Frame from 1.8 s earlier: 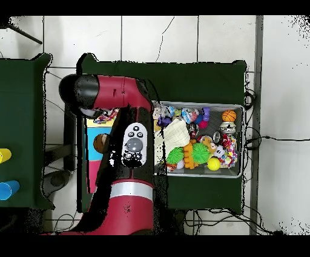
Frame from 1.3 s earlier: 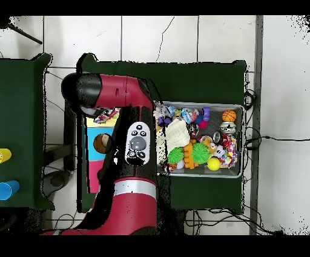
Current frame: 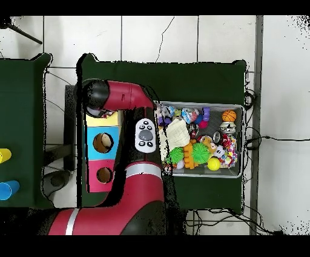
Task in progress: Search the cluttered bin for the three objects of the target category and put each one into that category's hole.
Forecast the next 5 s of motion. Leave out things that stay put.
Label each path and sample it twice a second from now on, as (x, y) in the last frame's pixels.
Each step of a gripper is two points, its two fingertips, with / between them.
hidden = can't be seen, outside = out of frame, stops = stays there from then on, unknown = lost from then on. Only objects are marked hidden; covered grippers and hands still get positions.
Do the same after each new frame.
gripper: (107, 107)/(107, 107) (106, 107)/(106, 107) (106, 102)/(106, 102) (110, 90)/(110, 90) (134, 84)/(134, 84) (157, 83)/(157, 83) (177, 87)/(177, 87) (199, 93)/(199, 93) (210, 101)/(210, 101) (215, 107)/(215, 107) (210, 107)/(220, 113)

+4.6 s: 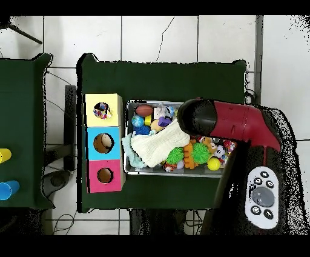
gripper: (213, 107)/(216, 110) (211, 107)/(220, 113) (212, 106)/(221, 112) (213, 112)/(222, 118) (210, 126)/(219, 131) (207, 136)/(215, 141) (211, 144)/(219, 150) (221, 143)/(229, 149) (227, 146)/(235, 153) (226, 146)/(234, 153) (225, 150)/(232, 156)

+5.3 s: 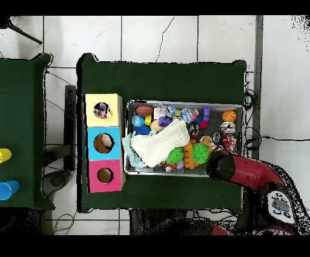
gripper: (224, 152)/(231, 158) (225, 153)/(232, 159) (228, 153)/(236, 159) (232, 152)/(240, 158) (233, 151)/(240, 157) (232, 151)/(240, 157) (233, 157)/(233, 157) (232, 158)/(232, 158) (236, 157)/(236, 157) (236, 154)/(236, 154) (227, 152)/(236, 159)

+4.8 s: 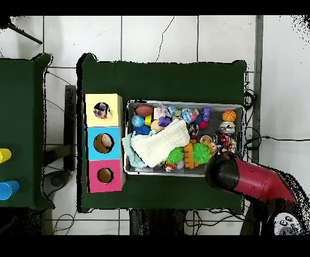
polka-dot cloth: (231, 154) (231, 154) (231, 154) (231, 154) (231, 154) (231, 154) (231, 154) (231, 154) (232, 154) (232, 148) (230, 141)
gripper: (229, 151)/(237, 158) (224, 152)/(232, 159) (219, 156)/(227, 161) (219, 160)/(227, 166) (223, 161)/(230, 167) (224, 161)/(231, 167) (226, 162)/(233, 167) (228, 164)/(230, 166) (230, 166)/(230, 166) (234, 161)/(234, 161) (231, 143)/(231, 143)

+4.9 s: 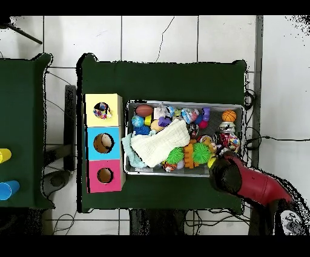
polka-dot cloth: (232, 144) (225, 133) (206, 124) (188, 120) (163, 110) (133, 98) (103, 93) (93, 98) (99, 104) (105, 107) (100, 106)
gripper: (232, 149)/(232, 149) (222, 135)/(222, 135) (209, 129)/(209, 129) (188, 125)/(188, 125) (167, 116)/(167, 116) (135, 103)/(135, 103) (105, 96)/(105, 96) (88, 101)/(88, 101) (101, 108)/(101, 108) (112, 111)/(112, 111) (111, 113)/(111, 113)

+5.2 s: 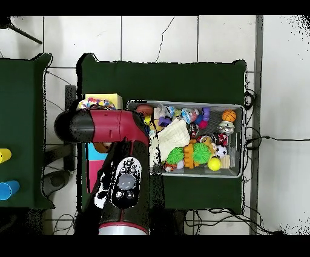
polka-dot cloth: (97, 106) (93, 103) (89, 103) (89, 104) hidden hidden hidden hidden hidden (97, 110) (96, 110)
gripper: (111, 113)/(111, 113) (109, 112)/(109, 112) (108, 105)/(108, 105) (108, 104)/(108, 104) (113, 105)/(113, 105) (115, 105)/(115, 105) (116, 103)/(116, 103) (117, 104)/(117, 104) (116, 106)/(116, 106) (114, 106)/(114, 106) (147, 91)/(147, 91)

